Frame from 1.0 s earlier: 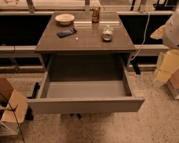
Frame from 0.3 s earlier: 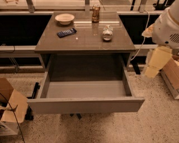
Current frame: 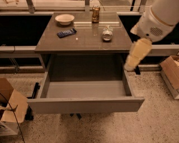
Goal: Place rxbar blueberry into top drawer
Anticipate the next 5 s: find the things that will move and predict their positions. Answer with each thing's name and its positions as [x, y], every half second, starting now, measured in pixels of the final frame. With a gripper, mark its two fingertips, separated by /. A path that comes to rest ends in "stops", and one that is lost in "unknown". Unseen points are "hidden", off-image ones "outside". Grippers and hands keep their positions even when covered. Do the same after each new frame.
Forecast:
robot gripper with yellow fingers: [128, 69]/[128, 61] [114, 57]/[114, 50] [107, 45]/[107, 39] [97, 45]/[97, 39] [82, 40]/[83, 35] [73, 37]/[74, 32] [70, 35]/[72, 30] [66, 37]/[68, 32] [56, 37]/[59, 32] [53, 37]/[57, 33] [56, 36]/[58, 32]

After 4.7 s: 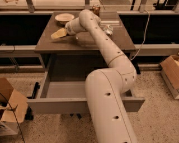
dark blue rxbar snack bar: [67, 33] [67, 33] [67, 33] [67, 33] [73, 31] [81, 28] [87, 35] [91, 49] [89, 65] [87, 77] [86, 81]
robot gripper with yellow fingers: [53, 37]/[56, 33] [57, 36]/[59, 32] [62, 34]/[61, 32] [60, 34]/[60, 32] [66, 30]/[66, 28] [74, 24]/[74, 22] [81, 31]/[81, 28] [85, 44]/[85, 41] [84, 60]/[83, 58] [82, 72]/[82, 70] [80, 75]/[81, 73]

